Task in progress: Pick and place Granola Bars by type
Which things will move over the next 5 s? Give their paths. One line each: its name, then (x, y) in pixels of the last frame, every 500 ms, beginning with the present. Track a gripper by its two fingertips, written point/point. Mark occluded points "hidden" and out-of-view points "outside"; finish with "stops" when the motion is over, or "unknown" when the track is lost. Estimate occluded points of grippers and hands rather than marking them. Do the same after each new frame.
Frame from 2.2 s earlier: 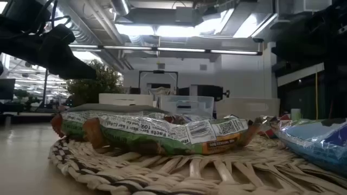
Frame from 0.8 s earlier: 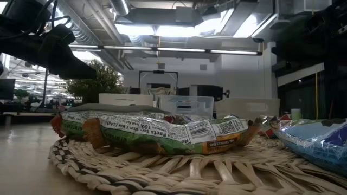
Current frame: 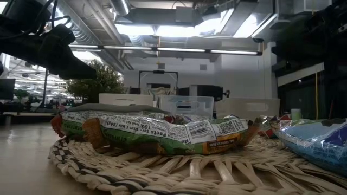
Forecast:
robot's left gripper: (97, 78)/(96, 75) (99, 73)/(98, 69) outside outside outside (137, 49)/(144, 32) (132, 96)/(141, 89) (132, 124)/(141, 127) (130, 129)/(136, 130) (149, 77)/(150, 77) outside
robot's right gripper: (281, 45)/(273, 52) (281, 46)/(273, 53) (279, 43)/(272, 52) (280, 28)/(273, 38) (281, 26)/(273, 37) (283, 26)/(275, 36) (287, 24)/(277, 35) stops

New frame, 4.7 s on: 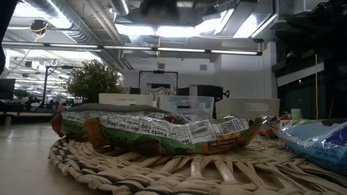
blue and orange granola bar: (155, 13) (145, 17) (136, 21) (128, 33) (128, 79) hidden hidden hidden hidden hidden hidden
robot's left gripper: (175, 27)/(176, 25) outside outside (138, 46)/(139, 46) (129, 92)/(131, 91) (137, 79)/(147, 73) outside outside (196, 32)/(196, 20) (188, 96)/(174, 94) (203, 111)/(190, 113)
robot's right gripper: (288, 24)/(278, 34) (288, 24)/(278, 34) (287, 24)/(277, 34) (283, 28)/(274, 37) (283, 29)/(274, 39) (283, 29)/(274, 39) (283, 31)/(274, 40) (283, 31)/(274, 41) (283, 33)/(274, 42) stops

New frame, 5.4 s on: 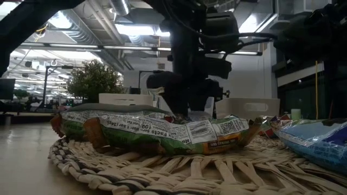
green granola bar with red ends: (191, 119) (195, 118) (204, 41) hidden (185, 2) (192, 50) (192, 93) (187, 115) stops
robot's left gripper: (198, 126)/(185, 130) (186, 128)/(186, 128) (198, 53)/(198, 52) outside (189, 1)/(190, 0) (196, 71)/(196, 71) (186, 86)/(187, 86) (183, 76)/(190, 73) outside outside (221, 37)/(231, 24)
robot's right gripper: (285, 37)/(276, 46) (285, 38)/(276, 47) (285, 38)/(276, 47) (285, 38)/(276, 47) (284, 39)/(275, 48) (284, 39)/(275, 48) (284, 39)/(275, 48) (284, 39)/(275, 48) (284, 37)/(275, 45) (284, 30)/(275, 38) (284, 31)/(275, 39)

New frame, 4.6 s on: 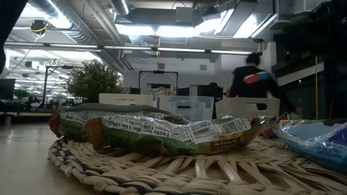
blue and orange granola bar: (230, 121) (230, 121) (228, 121) (224, 120) hidden hidden hidden hidden (134, 55) (133, 70) hidden
robot's left gripper: outside (223, 54)/(234, 44) (222, 111)/(237, 108) (226, 131)/(244, 130) (227, 135)/(235, 135) (219, 42)/(221, 41) outside outside (139, 45)/(140, 45) (135, 79)/(136, 79) (132, 74)/(142, 73)
robot's right gripper: (284, 30)/(275, 38) (284, 32)/(275, 39) (284, 33)/(275, 40) (284, 33)/(275, 40) (284, 33)/(275, 41) (284, 33)/(275, 40) (284, 33)/(275, 40) (284, 33)/(275, 41) (284, 35)/(275, 42) (284, 38)/(275, 45) (284, 38)/(275, 46)

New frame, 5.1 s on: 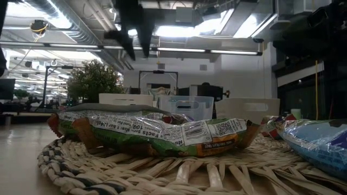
purple and silver granola bar: (169, 121) (169, 121) (169, 121) (169, 121) (169, 121) (166, 120) (166, 84) hidden hidden hidden hidden
robot's left gripper: (135, 64)/(146, 62) outside outside (167, 39)/(176, 22) (156, 114)/(167, 108) (151, 137)/(159, 137) (163, 108)/(164, 107) outside outside outside outside
robot's right gripper: (284, 38)/(275, 45) (284, 38)/(275, 45) (284, 38)/(275, 45) (284, 38)/(275, 45) (284, 39)/(275, 46) (284, 39)/(275, 46) (284, 39)/(275, 46) (286, 22)/(276, 30) outside/(281, 10) outside outside

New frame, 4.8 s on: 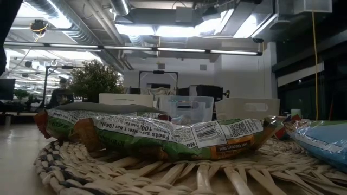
purple and silver granola bar: hidden hidden hidden hidden hidden (250, 40) (255, 83) hidden hidden hidden hidden
robot's right gripper: outside outside outside outside outside (246, 29)/(247, 31) (247, 79)/(248, 80) (238, 85)/(240, 87) (252, 21)/(244, 37) outside outside

